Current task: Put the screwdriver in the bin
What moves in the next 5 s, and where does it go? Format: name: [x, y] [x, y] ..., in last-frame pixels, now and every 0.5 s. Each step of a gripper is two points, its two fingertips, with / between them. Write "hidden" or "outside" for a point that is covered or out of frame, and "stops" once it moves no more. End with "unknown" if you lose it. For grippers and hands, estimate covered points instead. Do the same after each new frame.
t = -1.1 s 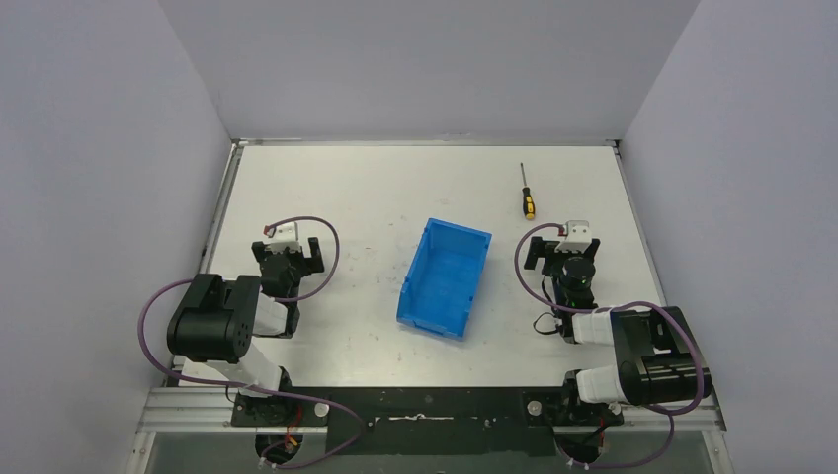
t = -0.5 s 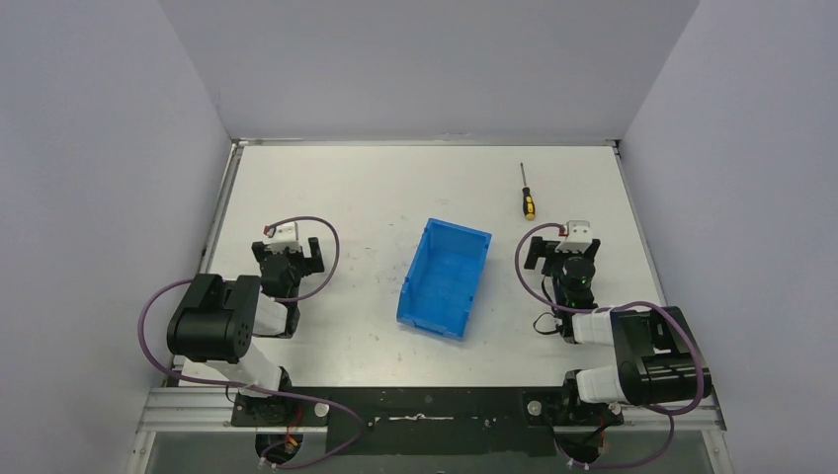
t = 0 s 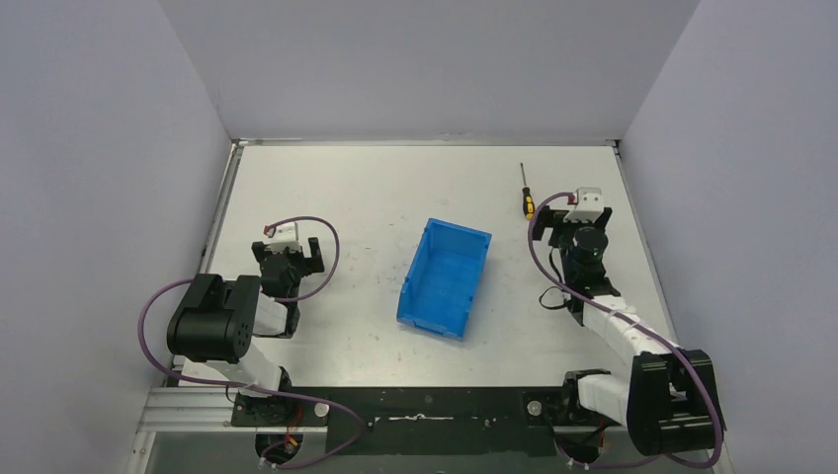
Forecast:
black and yellow screwdriver: [526, 192] [526, 192] [526, 192] [526, 192] [526, 192] [526, 192] [526, 192] [526, 192] [536, 159] [548, 116] [510, 140]
right gripper: [537, 237]/[598, 237] [547, 185]/[616, 185] [557, 131]/[632, 131] [544, 121]/[614, 121] [522, 140]/[580, 140] [513, 173]/[560, 173] [513, 195]/[550, 196] [523, 199]/[534, 199] [531, 168]/[544, 168] [543, 127]/[558, 127] [503, 151]/[519, 151]

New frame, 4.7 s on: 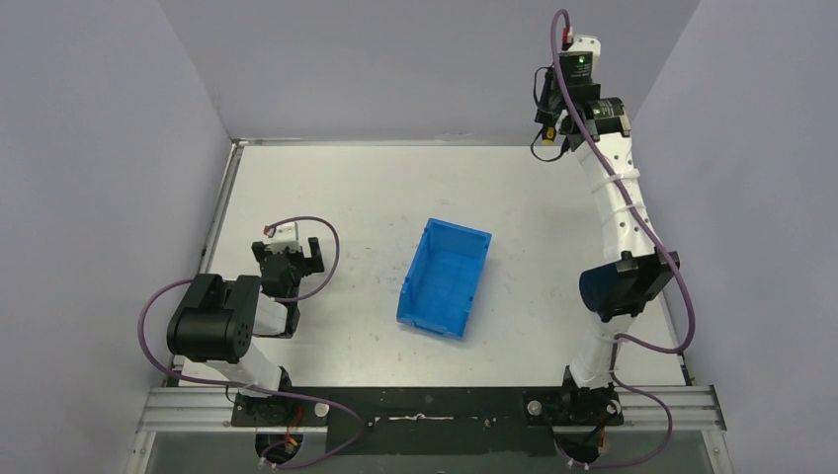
black and yellow screwdriver: [547, 109] [484, 160] hidden hidden hidden [440, 289] stops
right gripper: [541, 120]/[557, 120] [478, 171]/[494, 171] [442, 223]/[457, 223] [434, 263]/[449, 263] [432, 285]/[447, 285] [433, 291]/[447, 291] [425, 286]/[455, 286] [411, 269]/[463, 269] [405, 232]/[470, 230] [450, 184]/[520, 183] [519, 139]/[591, 139]

